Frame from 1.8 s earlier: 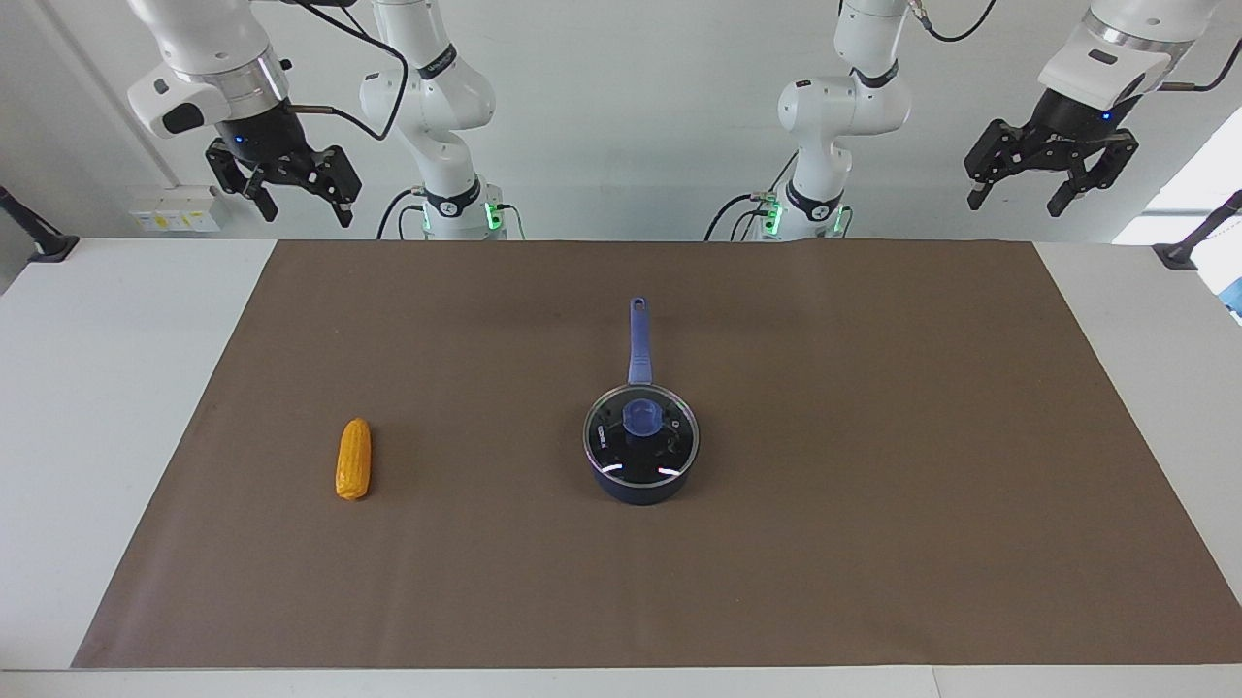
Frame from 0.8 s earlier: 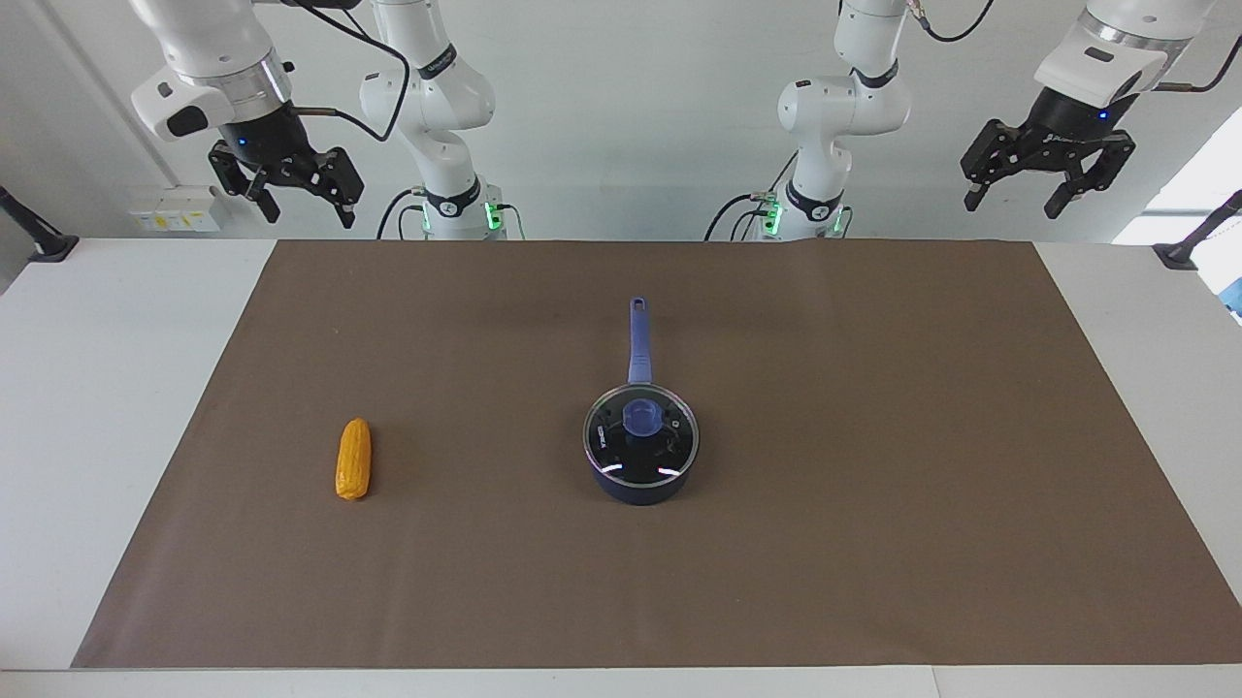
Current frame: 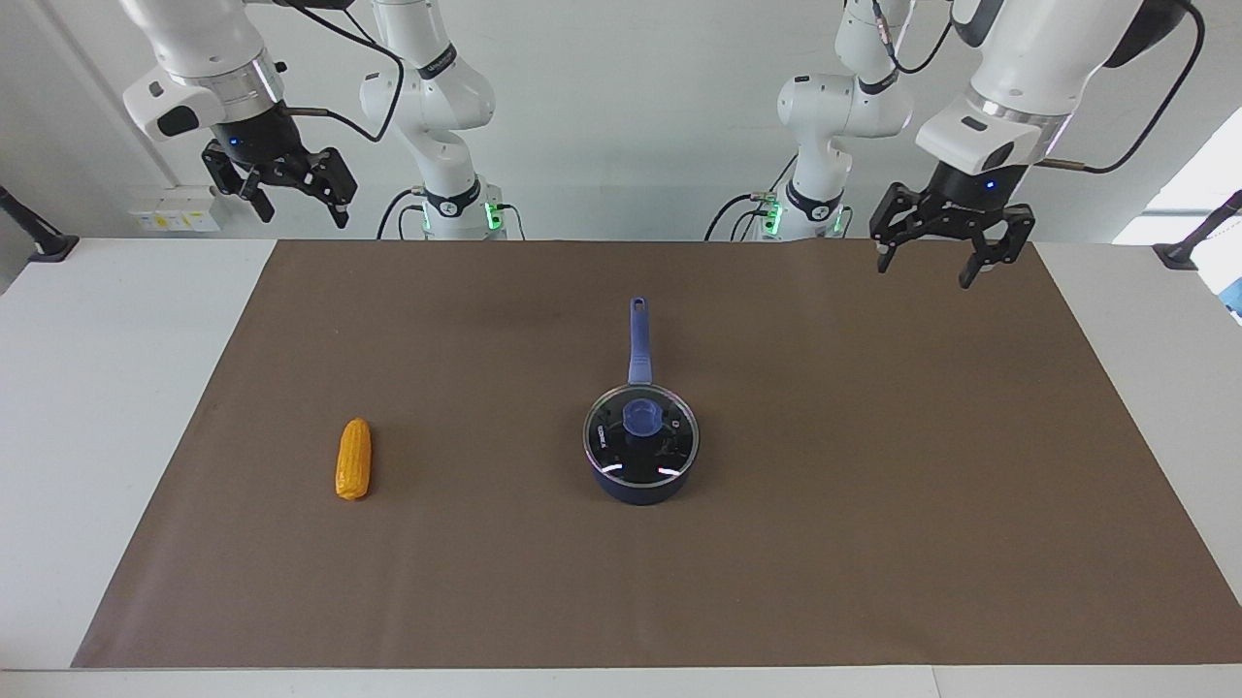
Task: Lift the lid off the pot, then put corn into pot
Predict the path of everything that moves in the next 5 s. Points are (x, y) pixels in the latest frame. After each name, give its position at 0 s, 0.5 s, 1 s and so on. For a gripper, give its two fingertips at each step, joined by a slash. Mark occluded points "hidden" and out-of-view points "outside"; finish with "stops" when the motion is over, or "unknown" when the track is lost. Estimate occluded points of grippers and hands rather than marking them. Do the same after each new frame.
yellow corn cob: (353, 459) (353, 459) (353, 459) (353, 459) (353, 459) (353, 459) (356, 458) (350, 460) (347, 436) (376, 393) (432, 365)
glass lid with blue knob: (640, 432) (640, 432) (640, 432) (640, 432) (640, 432) (640, 432) (640, 432) (642, 430) (652, 413) (749, 412) (839, 413)
robot's left gripper: (882, 270)/(958, 283) (794, 318)/(865, 332) (721, 348)/(789, 363) (647, 386)/(709, 398) (624, 408)/(684, 415) (614, 422)/(673, 426) (618, 420)/(668, 423) (624, 420)/(662, 421) (635, 397)/(675, 398) (729, 392)/(769, 389) (826, 399)/(864, 397)
robot's right gripper: (271, 216)/(340, 222) (269, 216)/(338, 222) (265, 255)/(335, 262) (299, 428)/(361, 433) (322, 482)/(379, 487) (321, 474)/(376, 480) (331, 472)/(376, 477) (338, 474)/(362, 477) (335, 448)/(357, 455) (364, 379)/(386, 388) (412, 374)/(434, 384)

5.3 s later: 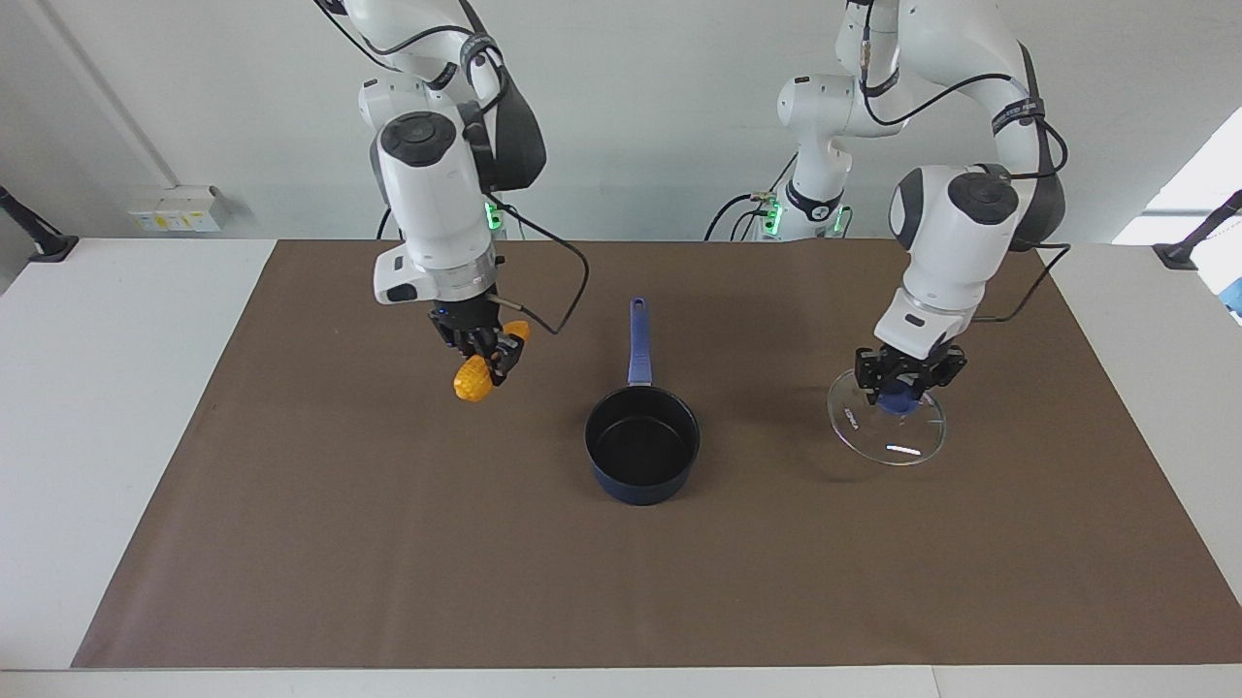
yellow corn cob: (491, 363) (579, 405) (613, 424) (640, 434) (642, 440) (644, 450) stops
glass lid with blue knob: (887, 415) (933, 439) (926, 446) stops
robot's left gripper: (880, 402)/(918, 401) (927, 429)/(962, 431) (918, 436)/(953, 438) (911, 434)/(955, 438) (921, 436)/(979, 440) (973, 370)/(1046, 376) (982, 269)/(1062, 275) (966, 231)/(1042, 236) (978, 229)/(1055, 235) (979, 223)/(1052, 225) (976, 219)/(1048, 219)
robot's right gripper: (487, 371)/(507, 382) (574, 422)/(590, 434) (629, 444)/(650, 451) (631, 448)/(655, 446) (631, 448)/(655, 443) (619, 447)/(666, 439) (577, 438)/(639, 429) (453, 367)/(521, 363) (366, 291)/(436, 290) (313, 219)/(385, 218) (287, 211)/(357, 212)

